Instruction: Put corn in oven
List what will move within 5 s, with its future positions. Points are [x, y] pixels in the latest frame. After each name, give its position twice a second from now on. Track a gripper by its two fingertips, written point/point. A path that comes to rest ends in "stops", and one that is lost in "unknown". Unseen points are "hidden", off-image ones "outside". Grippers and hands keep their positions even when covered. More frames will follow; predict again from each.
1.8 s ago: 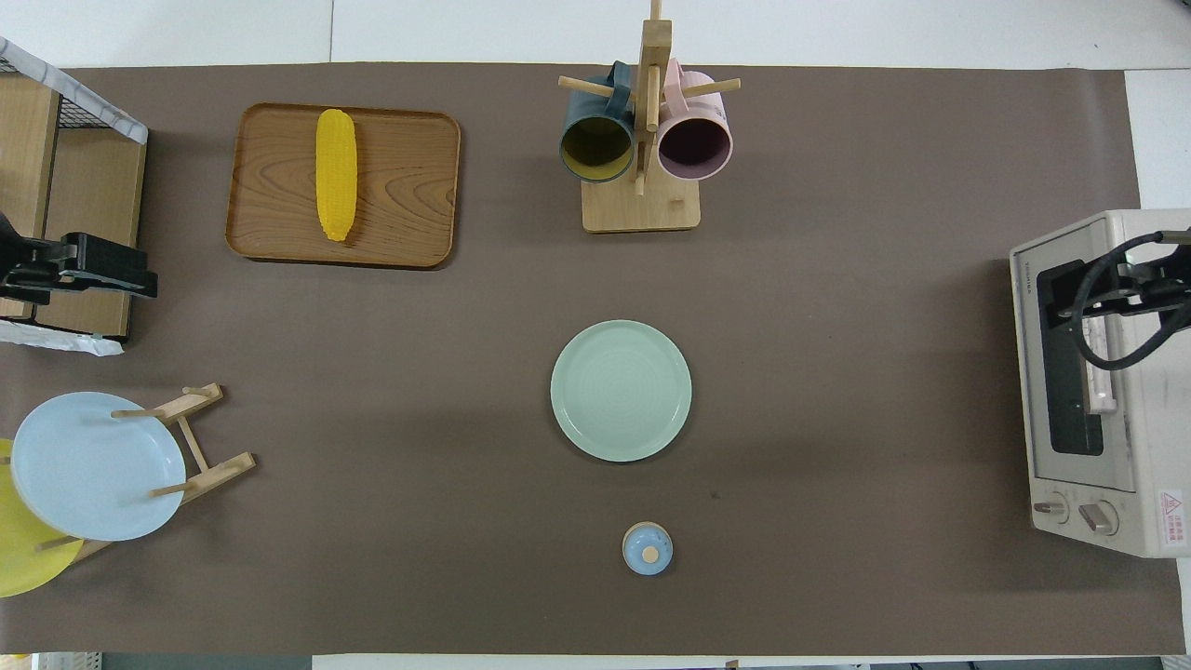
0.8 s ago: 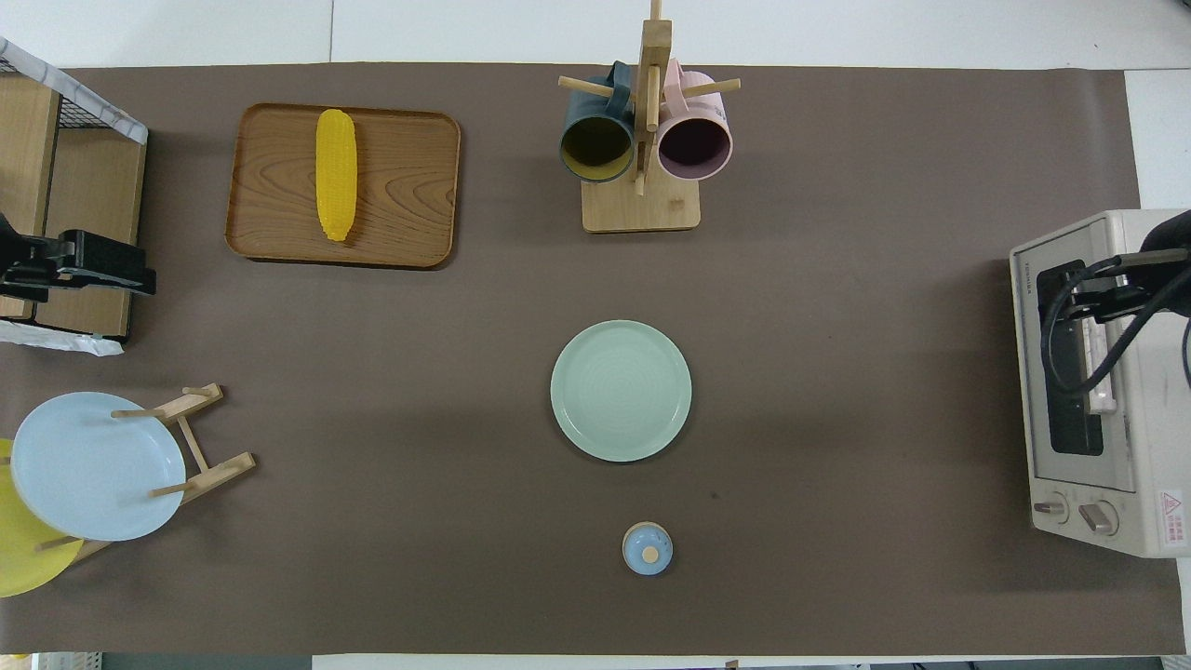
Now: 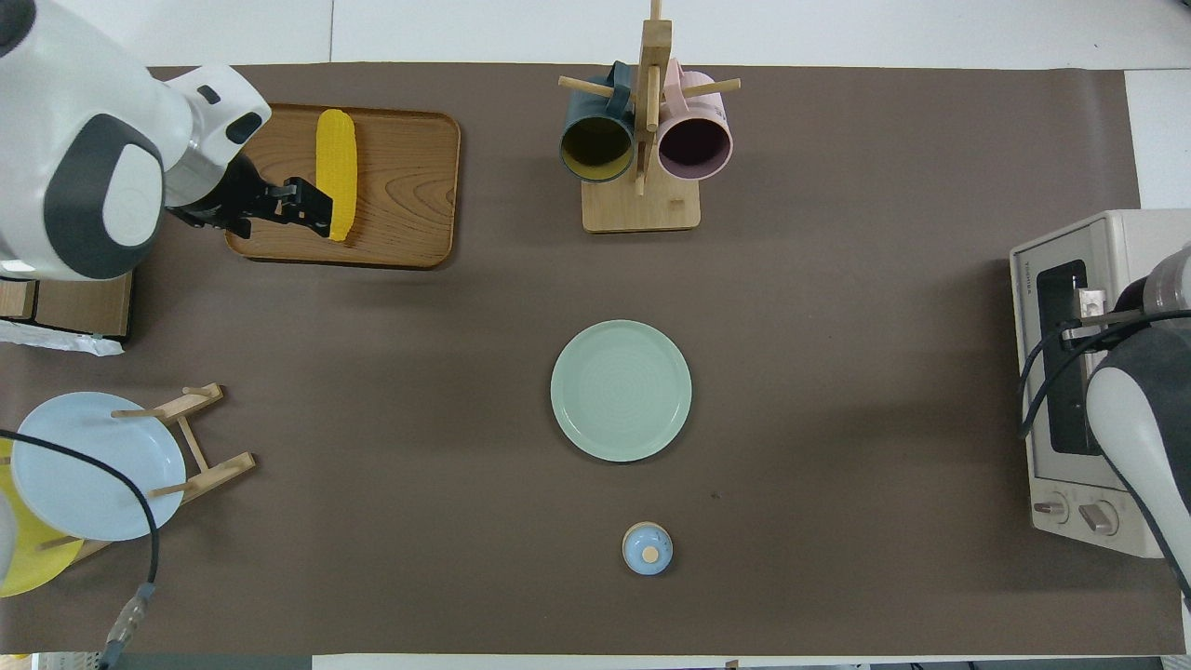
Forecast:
yellow corn cob: [337, 175] [337, 175] [333, 175] [330, 175] [329, 173] [322, 162] [491, 313] [600, 395] [631, 407] stops
toaster oven door with glass window: [1074, 354] [1074, 354] [1074, 354] [1066, 354] [1037, 356] [996, 361] [975, 364] stops
robot's left gripper: [322, 223]/[249, 226] [362, 186]/[297, 187] [344, 167]/[279, 165] [356, 161]/[294, 161] [352, 158]/[308, 158] [344, 142]/[307, 148] [486, 270]/[441, 280] [628, 380]/[586, 385] [648, 377]/[610, 381] [646, 375]/[607, 377] [653, 368]/[587, 373]
robot's right gripper: [1088, 343]/[1087, 343] [1094, 348]/[1093, 348] [1099, 355]/[1098, 355] [1090, 355]/[1089, 355] [1025, 356]/[1025, 356] [953, 356]/[952, 356] [905, 356]/[904, 356] [889, 354]/[889, 355] [913, 315]/[912, 315] [950, 326]/[936, 328] [1032, 349]/[952, 360]

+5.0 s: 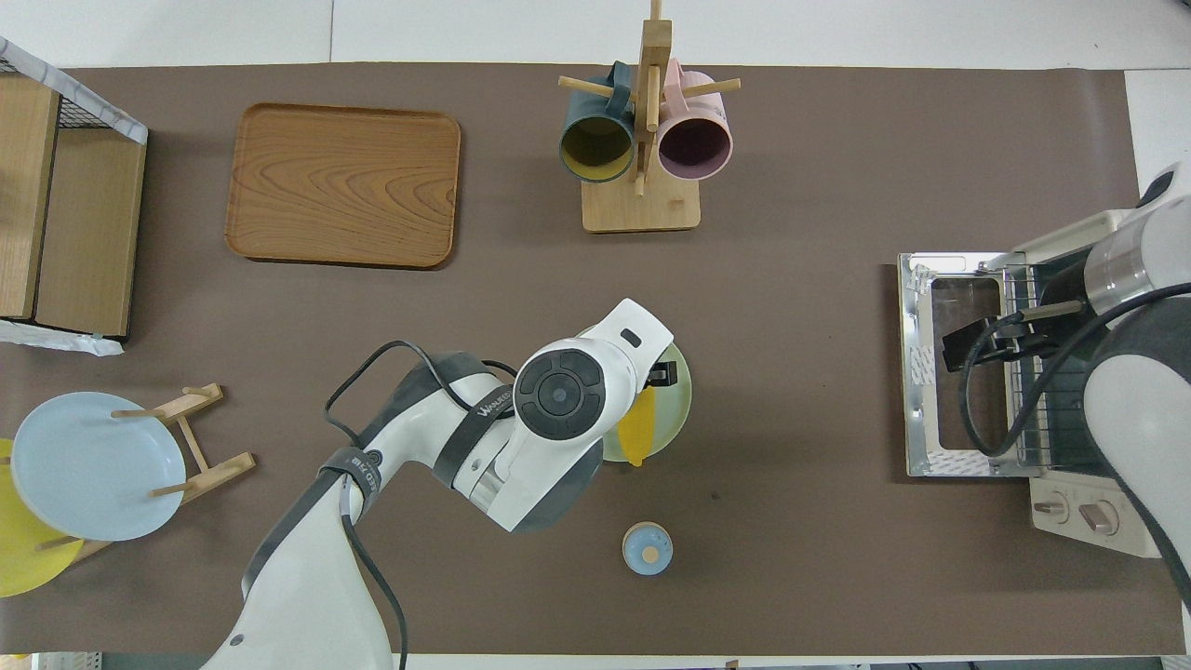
yellow corn cob: [635, 398] [629, 395] [629, 395] [629, 395] [629, 395] [629, 395] [638, 390] [675, 369] [780, 309] hidden hidden
pale green plate: [622, 389] [622, 389] [622, 389] [622, 389] [622, 389] [622, 389] [629, 384] [660, 365] [768, 311] hidden hidden
robot's left gripper: [652, 367]/[586, 372] [542, 298]/[467, 311] [358, 208]/[276, 232] [255, 261]/[162, 279] [197, 334]/[95, 342] [170, 279]/[69, 286] [173, 262]/[77, 271] [185, 262]/[88, 268] [185, 280]/[88, 285] [185, 298]/[88, 303] [183, 300]/[85, 305]
robot's right gripper: [1034, 348]/[953, 360] [989, 351]/[899, 362] [826, 363]/[736, 369] [623, 389]/[546, 397] [585, 393]/[522, 402] [580, 405]/[543, 411] [574, 411]/[560, 414] [592, 397]/[590, 398] [688, 322]/[686, 322] [831, 320]/[829, 321] [927, 356]/[925, 356]

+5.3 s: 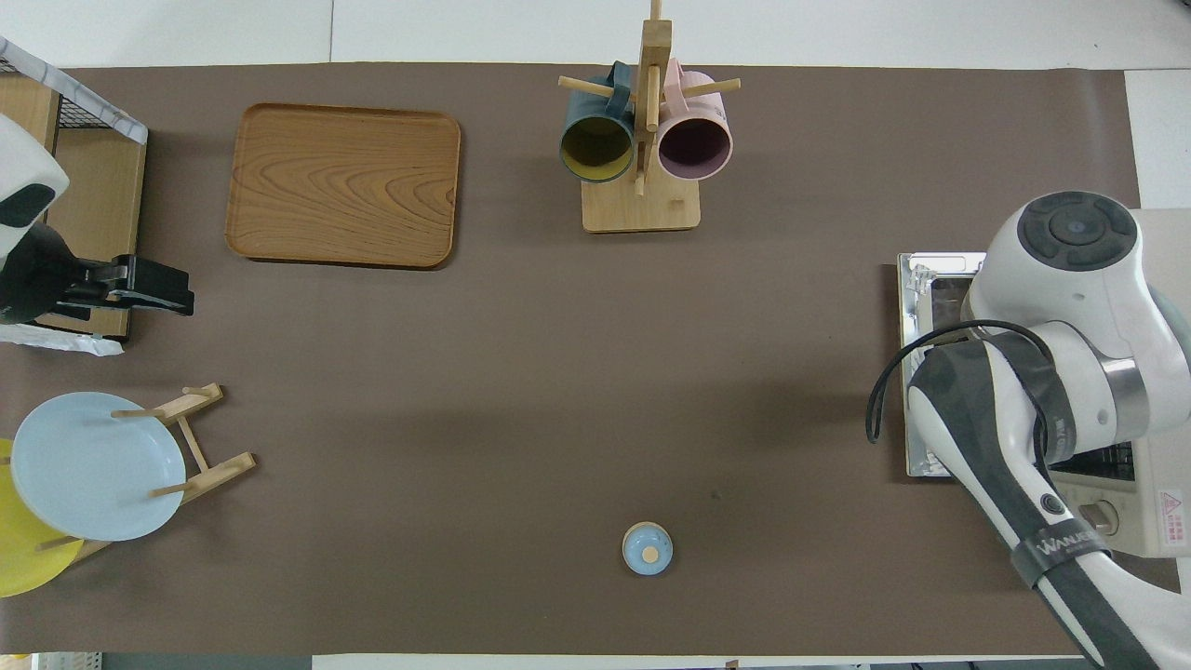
toaster oven door with glass window: [968, 365] [968, 365] [968, 365] [968, 365] [968, 365] [968, 365] [968, 365] [968, 365] [970, 364] [997, 359] [1042, 356]
robot's right gripper: [974, 372]/[972, 373] [995, 377]/[993, 378] [1028, 378]/[1016, 381] [1026, 370]/[986, 377] [908, 369]/[907, 369] [866, 408]/[865, 408] [875, 428]/[874, 428] [888, 440]/[888, 440] [901, 442]/[900, 442] [977, 425]/[977, 425] [1049, 425]/[1048, 426]

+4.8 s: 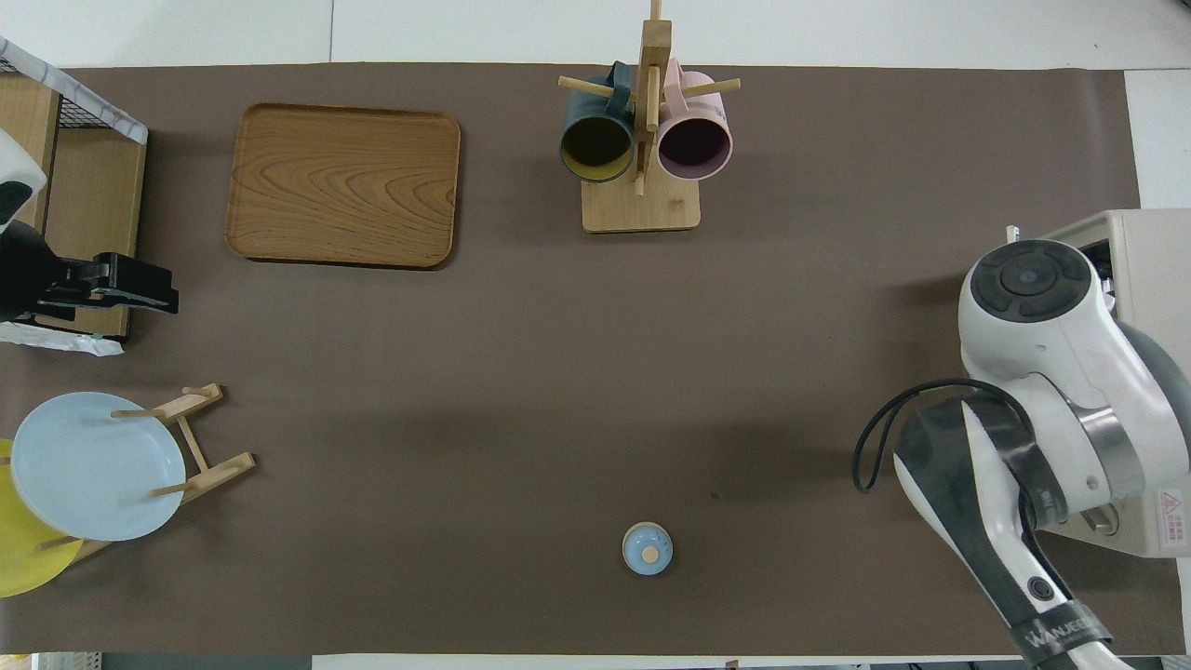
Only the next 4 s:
toaster oven door with glass window: [1022, 357] [1072, 354] stops
robot's right gripper: [1013, 425]/[1012, 425] [1111, 433]/[1110, 433] [1113, 421]/[1112, 421] [1142, 379]/[1096, 386] [1165, 347]/[1063, 363] [1164, 332]/[1062, 348] [1166, 326]/[1059, 331] stops

